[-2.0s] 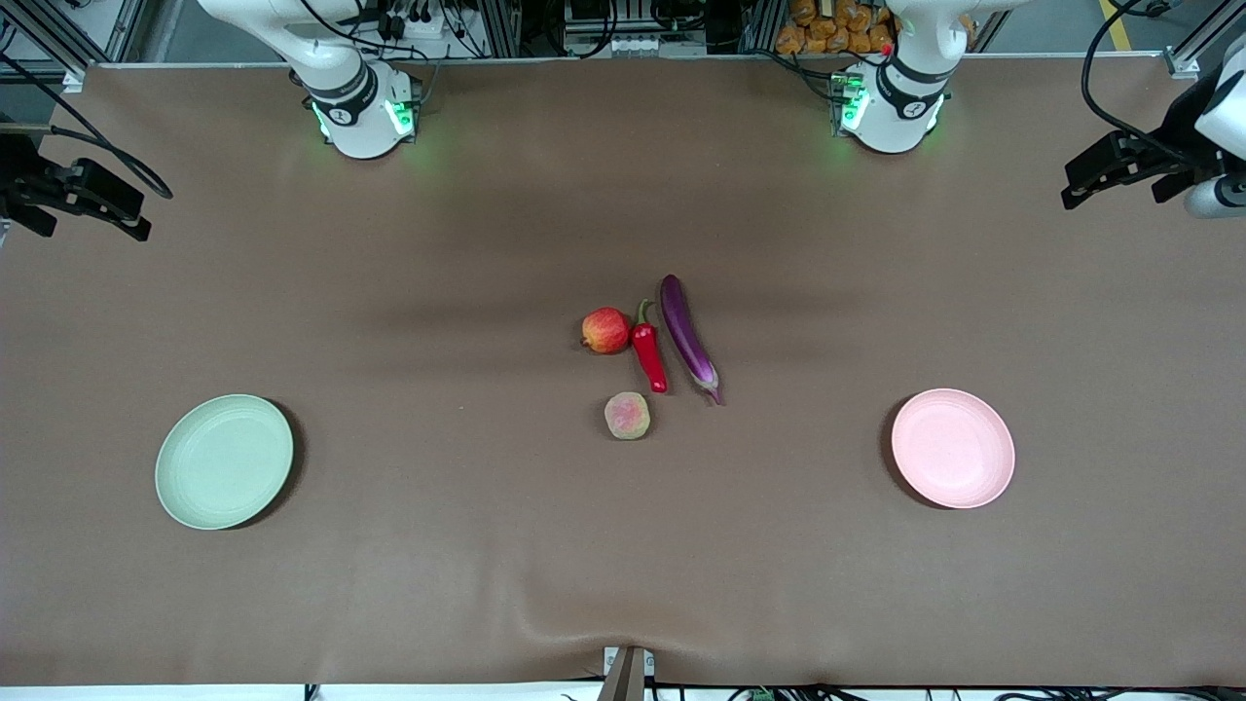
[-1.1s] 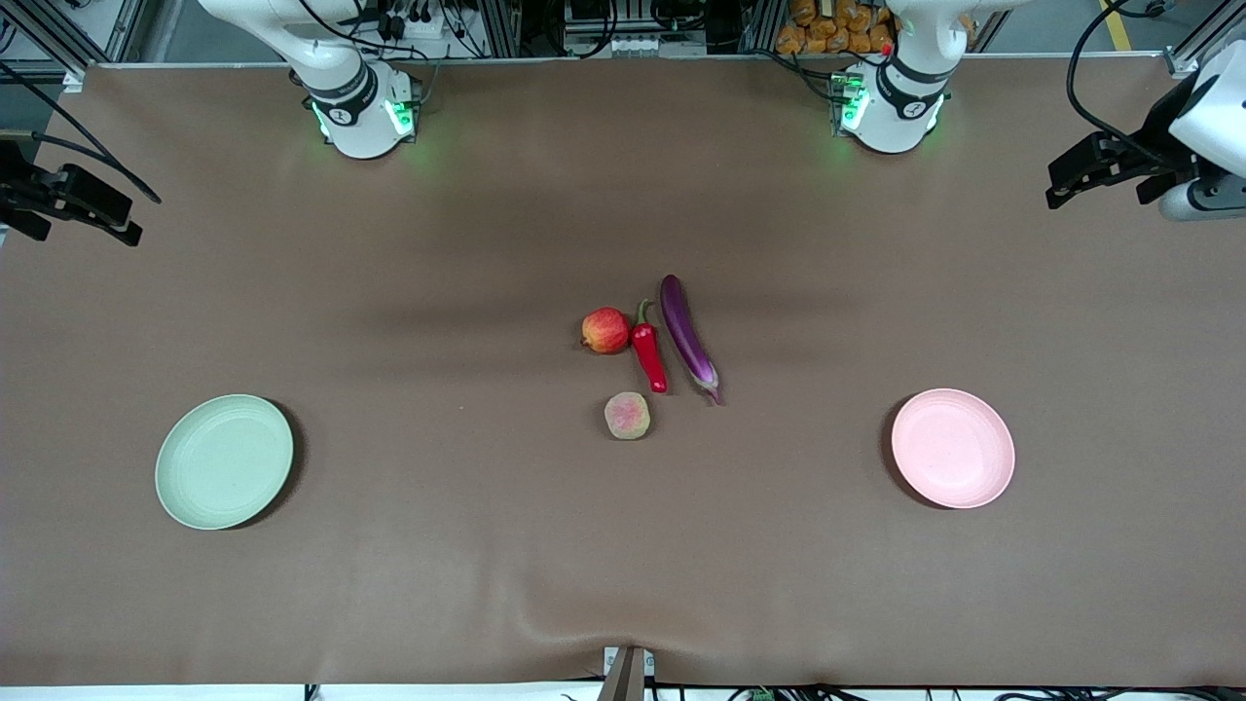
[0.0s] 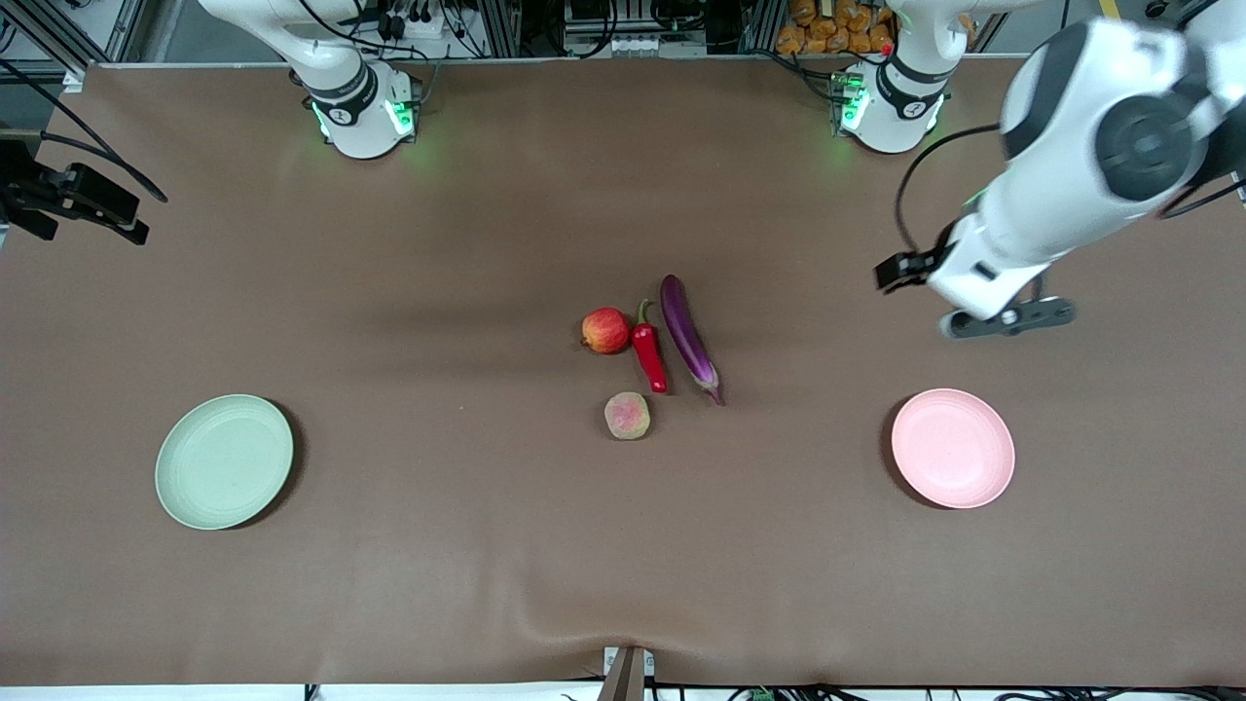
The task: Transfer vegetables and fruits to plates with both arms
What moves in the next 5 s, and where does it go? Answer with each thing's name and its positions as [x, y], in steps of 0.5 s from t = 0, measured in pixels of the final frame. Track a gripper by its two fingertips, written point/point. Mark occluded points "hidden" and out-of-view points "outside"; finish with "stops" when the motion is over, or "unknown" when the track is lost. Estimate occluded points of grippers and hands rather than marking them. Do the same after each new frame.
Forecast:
purple eggplant: [687, 339] [687, 339] [687, 339] [687, 339] [690, 342] [779, 361] [869, 380] [949, 399] [955, 411] [963, 421] [960, 422]
robot's left gripper: [884, 289]/[952, 280] [745, 320]/[798, 300] [684, 338]/[728, 312] [673, 359]/[712, 332] [678, 359]/[695, 346] [773, 396]/[791, 386] [901, 410]/[920, 404] [942, 416]/[961, 412] [950, 433]/[969, 429] [953, 438]/[978, 432] [958, 450]/[1013, 438]
robot's right gripper: [55, 232]/[143, 237] [54, 232]/[141, 237] [53, 231]/[140, 237] [53, 231]/[141, 237] [53, 231]/[141, 237] [72, 241]/[158, 246] [201, 294]/[276, 289] [347, 338]/[412, 337] [451, 336]/[507, 351] [535, 330]/[578, 360] [561, 310]/[599, 344]

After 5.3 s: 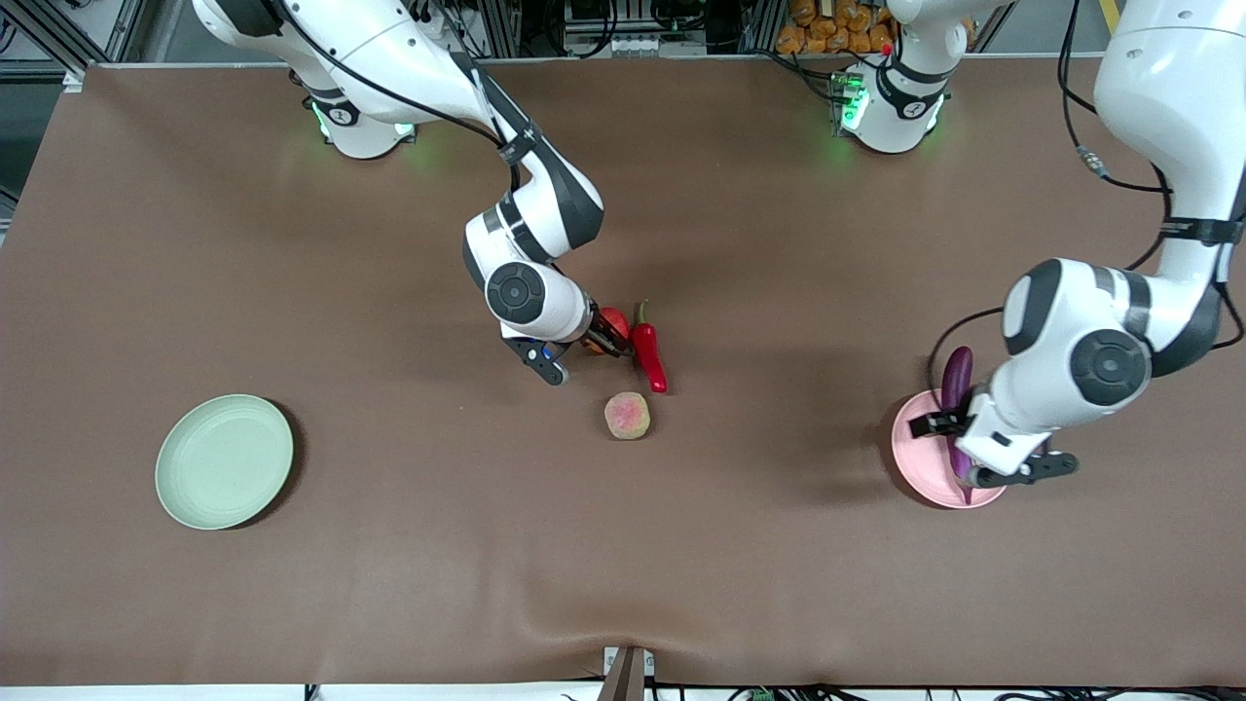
red pomegranate: [605, 331] [605, 331] [587, 337] [441, 359] [278, 372] [221, 401] [220, 417] [231, 420] [232, 421] hidden hidden
red chili pepper: [648, 352] [648, 352] [648, 352] [648, 352] [648, 352] [654, 352] [709, 387] [834, 431] [930, 455] [937, 460] [939, 461]
robot's left gripper: [921, 433]/[977, 422] [837, 409]/[890, 391] [728, 379]/[776, 358] [650, 353]/[697, 336] [623, 339]/[670, 327] [639, 345]/[660, 341] [677, 379]/[698, 373] [814, 417]/[837, 410] [903, 433]/[927, 428] [913, 441]/[936, 436] [924, 452]/[965, 443]
robot's right gripper: [571, 305]/[608, 337] [582, 307]/[609, 333] [562, 317]/[591, 343] [415, 343]/[452, 364] [238, 367]/[278, 373] [170, 398]/[213, 395] [176, 413]/[218, 411] [181, 420]/[234, 417] [211, 407]/[267, 408] [386, 374]/[434, 400] [521, 378]/[560, 415]

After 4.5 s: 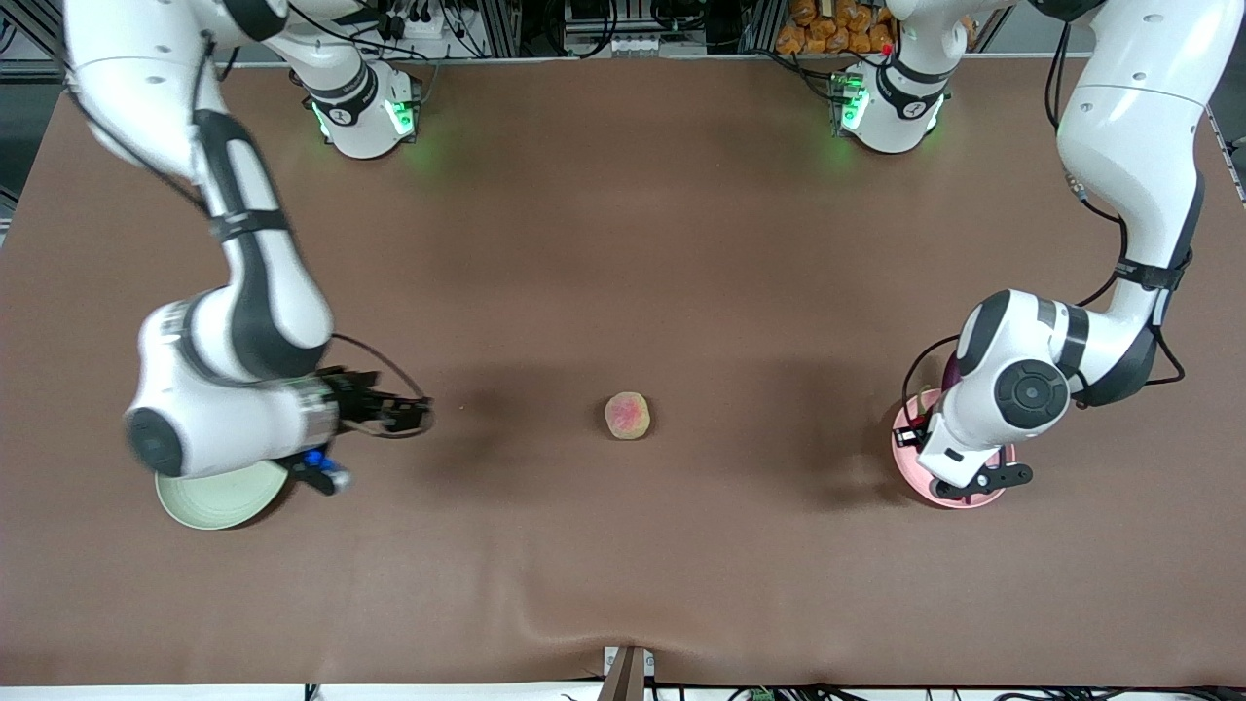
pale pink-green peach: [627, 415] [627, 415] [627, 415] [627, 415] [627, 415] [625, 415] [595, 414] [519, 410] [362, 414] [245, 433] [243, 456]
robot's left gripper: [912, 441]/[935, 436] [924, 451]/[963, 443] [948, 471]/[1007, 457] [1001, 444]/[1074, 429] [1025, 392]/[1094, 374] [1039, 319]/[1116, 306] [1052, 270]/[1130, 257] [1061, 259]/[1140, 247] stops
robot's right gripper: [377, 375]/[425, 400] [516, 377]/[555, 415] [591, 377]/[625, 414] [600, 383]/[630, 420] [602, 387]/[631, 425] [608, 393]/[631, 422] [593, 394]/[616, 424] [504, 393]/[532, 419] [305, 400]/[342, 410] [205, 425]/[244, 425] [199, 451]/[239, 449]

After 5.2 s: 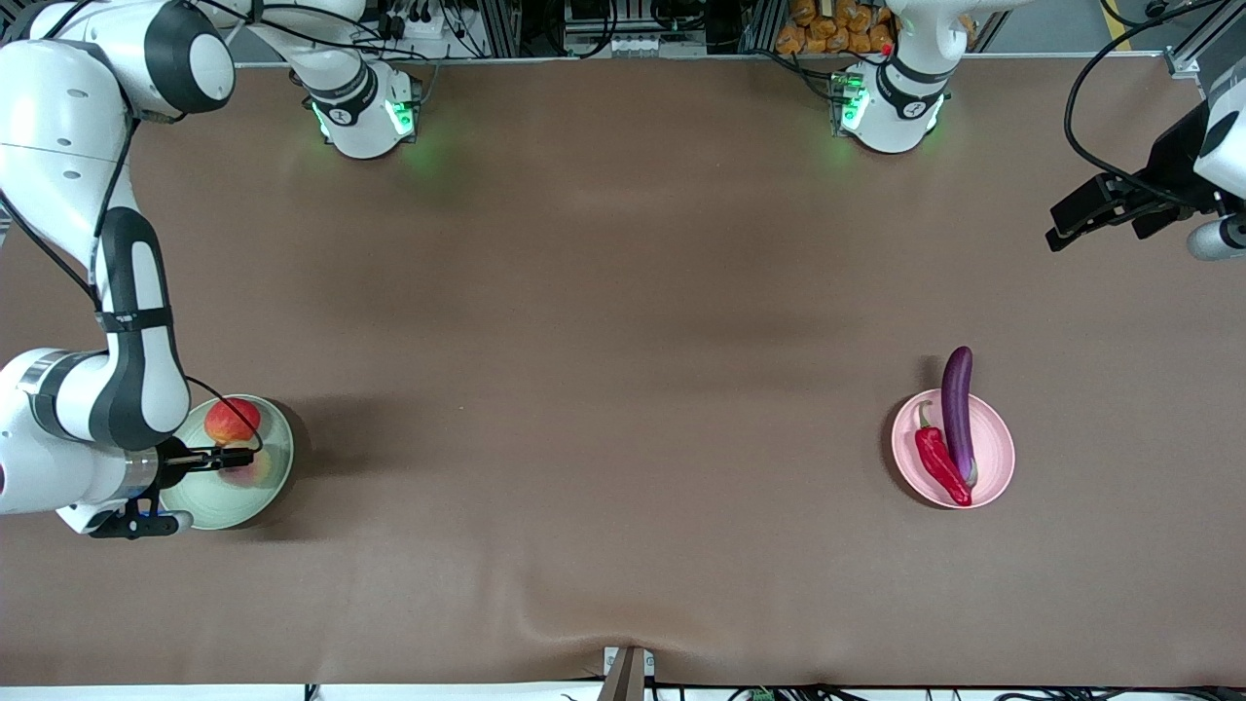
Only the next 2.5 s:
robot's left gripper: [1053, 245]/[1132, 233] [1060, 225]/[1140, 212] [1067, 211]/[1150, 201] [1062, 203]/[1146, 194] [1063, 197]/[1147, 188] [1063, 188]/[1147, 178]
robot's right gripper: [193, 452]/[238, 450] [194, 441]/[249, 436] [131, 389]/[199, 388] [130, 318]/[207, 317] [86, 243]/[171, 242] [69, 214]/[155, 213]

